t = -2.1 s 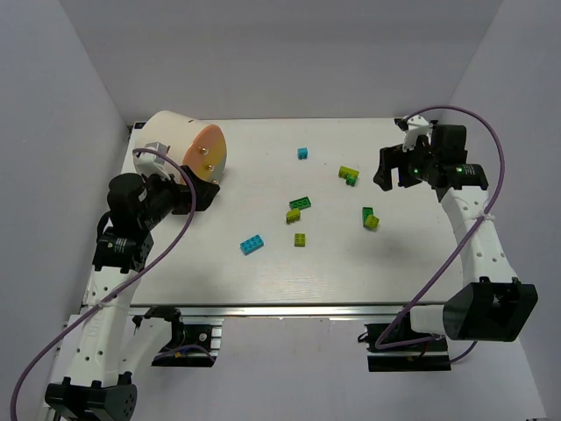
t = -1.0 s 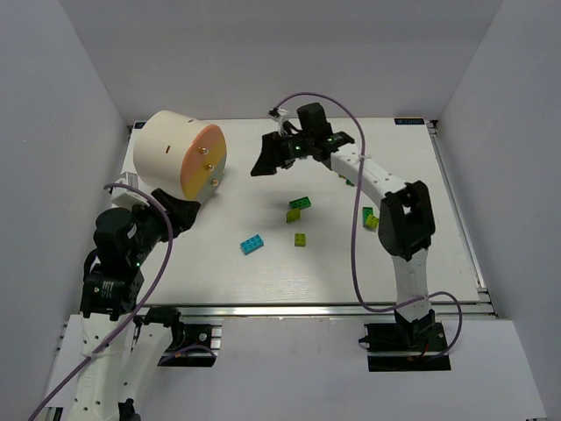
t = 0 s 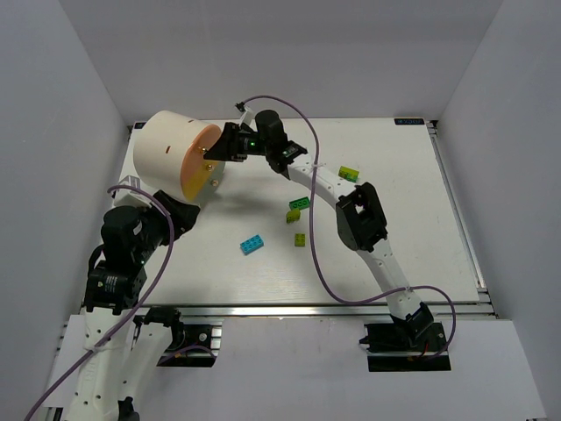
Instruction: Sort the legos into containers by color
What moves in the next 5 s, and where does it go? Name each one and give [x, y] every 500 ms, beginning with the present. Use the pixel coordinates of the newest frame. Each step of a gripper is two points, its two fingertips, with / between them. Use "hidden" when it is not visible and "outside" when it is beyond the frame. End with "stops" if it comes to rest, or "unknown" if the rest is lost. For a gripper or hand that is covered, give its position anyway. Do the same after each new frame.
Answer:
orange drawer: [197, 152] [197, 152] [197, 152] [207, 155] stops
robot's left gripper: [179, 217]/[197, 207] [179, 217]/[197, 207] [179, 218]/[197, 208] [182, 218]/[199, 208] [202, 211]/[216, 205] [230, 220]/[239, 219] [260, 235]/[280, 241] [249, 237]/[269, 249] [248, 239]/[265, 252] [262, 222]/[270, 227] [226, 124]/[237, 127]
robot's right gripper: [204, 157]/[212, 157] [199, 152]/[206, 152] [200, 151]/[204, 151] [219, 156]/[222, 156] [230, 165]/[241, 164] [282, 179]/[283, 178] [320, 204]/[327, 186] [335, 214]/[342, 195] [339, 221]/[345, 203] [341, 223]/[346, 210] [343, 213]/[343, 212]

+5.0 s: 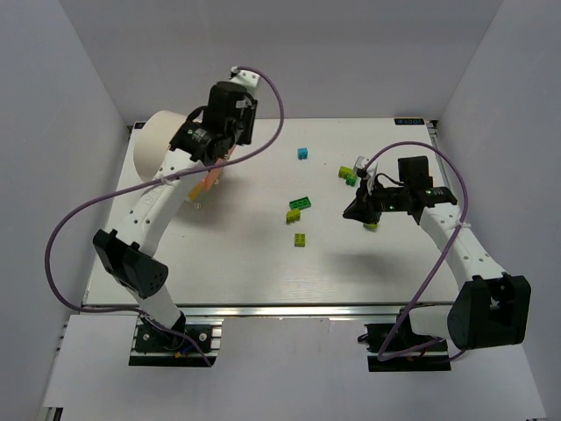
robot's left gripper: [236, 125]/[247, 128] [207, 125]/[218, 127] [195, 132]/[219, 135] [263, 112]/[269, 112] [295, 143]/[311, 141] [295, 144]/[313, 140] [290, 153]/[308, 149] [294, 153]/[305, 151] [297, 154]/[306, 152] [298, 102]/[308, 101] [219, 124]/[231, 122]
robot's right gripper: [343, 214]/[343, 212] [341, 215]/[344, 207] [333, 202]/[339, 190] [335, 177]/[335, 177] [338, 173]/[350, 169] [345, 171]/[357, 169] [352, 172]/[364, 170] [354, 173]/[366, 172] [353, 175]/[363, 174] [357, 177]/[357, 177] [345, 192]/[345, 192]

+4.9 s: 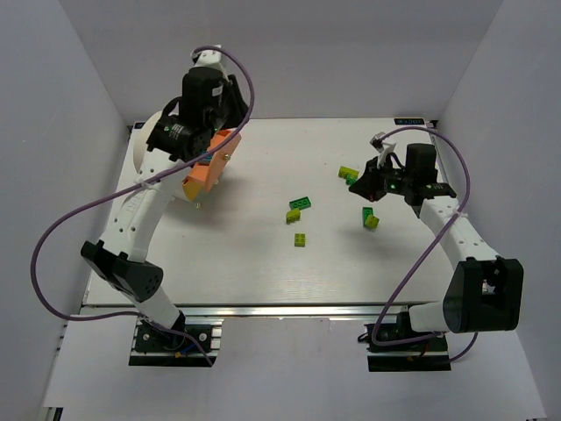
orange drawer: [211, 156] [211, 156] [211, 156] [211, 156] [211, 156] [204, 154] [198, 152] stops
robot's left gripper: [235, 110]/[247, 108] [206, 152]/[218, 151] [194, 142]/[206, 141] [210, 134]/[211, 134] [240, 135]/[240, 135] [220, 146]/[236, 146] [204, 142]/[228, 142] [209, 138]/[226, 138] [211, 163]/[227, 160] [173, 188]/[193, 182] [166, 199]/[185, 190]
robot's right gripper: [349, 188]/[349, 188] [341, 196]/[342, 195] [340, 196]/[343, 194] [339, 199]/[343, 195] [339, 199]/[340, 198] [338, 200]/[340, 199] [338, 199]/[340, 197] [331, 203]/[334, 198] [298, 194]/[300, 191] [224, 174]/[233, 171] [206, 170]/[215, 169]

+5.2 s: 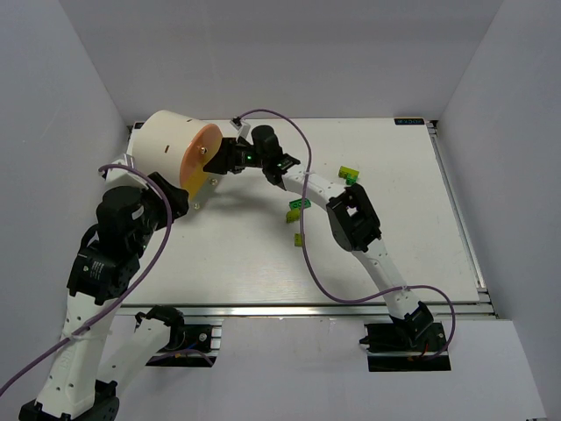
yellow drawer: [202, 167] [202, 167] [205, 168] [217, 171] stops
long dark green brick: [300, 203] [300, 203] [300, 203] [300, 203] [300, 203] [300, 203] [300, 203] [299, 199] [298, 190] [256, 147] [217, 146]
robot's left gripper: [165, 200]/[185, 191] [165, 201]/[185, 192] [164, 200]/[184, 191] [172, 197]/[191, 188] [221, 177]/[224, 176] [241, 193]/[253, 190] [235, 201]/[247, 198] [231, 205]/[244, 202] [223, 209]/[236, 205] [208, 208]/[221, 204] [199, 211]/[213, 207]
robot's right gripper: [204, 168]/[213, 167] [203, 168]/[208, 167] [211, 171]/[214, 170] [231, 178]/[239, 176] [263, 181]/[270, 176] [312, 207]/[308, 186] [310, 213]/[303, 193] [303, 208]/[299, 198] [301, 199]/[300, 191] [256, 152]/[256, 142] [220, 151]/[219, 141]

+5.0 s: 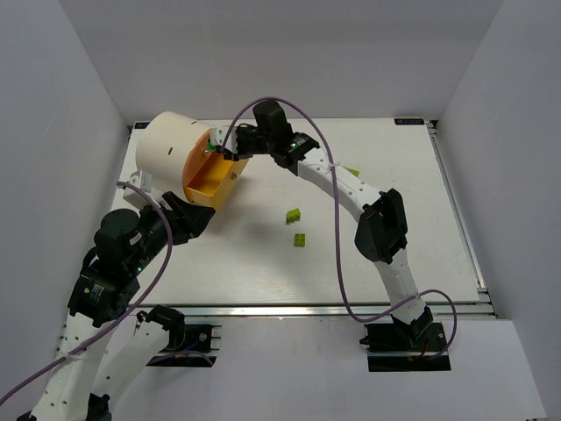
long dark green brick: [217, 146] [209, 179] hidden hidden hidden hidden hidden hidden hidden hidden hidden
long dark green brick: hidden hidden [367, 217] [367, 217] [367, 217] [367, 217] [367, 217] [361, 212] [329, 191] [295, 174] [251, 147]
small lime brick: hidden hidden [372, 222] [372, 222] [372, 222] [372, 222] [372, 222] [366, 217] [337, 195] [314, 194] [308, 190]
robot's left gripper: [199, 211]/[213, 207] [198, 211]/[212, 207] [237, 198]/[238, 198] [257, 195]/[267, 194] [265, 199]/[275, 198] [264, 202]/[274, 202] [261, 202]/[272, 201] [255, 203]/[267, 202] [251, 203]/[263, 202] [243, 202]/[255, 201] [232, 194]/[245, 192]
robot's right gripper: [221, 150]/[220, 139] [219, 163]/[218, 141] [282, 125]/[282, 125] [352, 199]/[366, 195] [363, 211]/[381, 210] [361, 209]/[378, 208] [361, 210]/[373, 209] [360, 211]/[369, 211] [325, 176]/[330, 174] [291, 168]/[292, 166] [251, 142]/[252, 137]

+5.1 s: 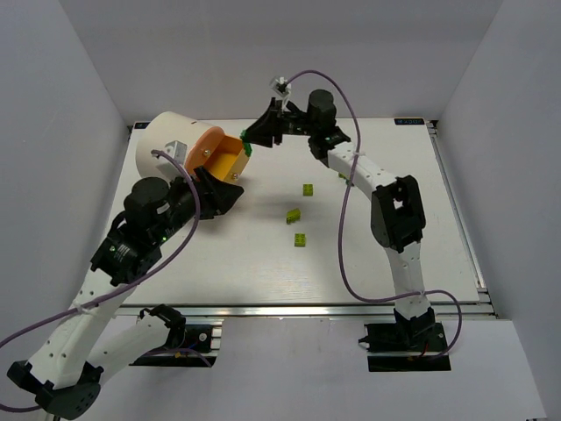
long dark green brick: [246, 144] [213, 151] [223, 165] stops
long lime brick: [348, 173] [348, 173] [348, 173] [348, 173] [348, 173] [348, 173] [348, 173] [349, 173] [349, 175] [333, 182] [316, 189]
robot's left gripper: [228, 189]/[241, 187] [213, 187]/[227, 183] [229, 189]/[243, 187] [252, 199]/[258, 199] [257, 195]/[265, 195] [257, 197]/[265, 197] [257, 200]/[265, 199] [256, 200]/[264, 199] [259, 197]/[268, 196] [279, 197]/[292, 195] [296, 196]/[310, 194]
robot's right gripper: [242, 138]/[243, 133] [210, 145]/[213, 140] [232, 139]/[239, 131] [336, 137]/[343, 135] [352, 178]/[372, 180] [344, 182]/[363, 186] [342, 180]/[357, 182] [350, 180]/[359, 181] [351, 183]/[360, 182] [332, 183]/[335, 174] [311, 196]/[312, 186]

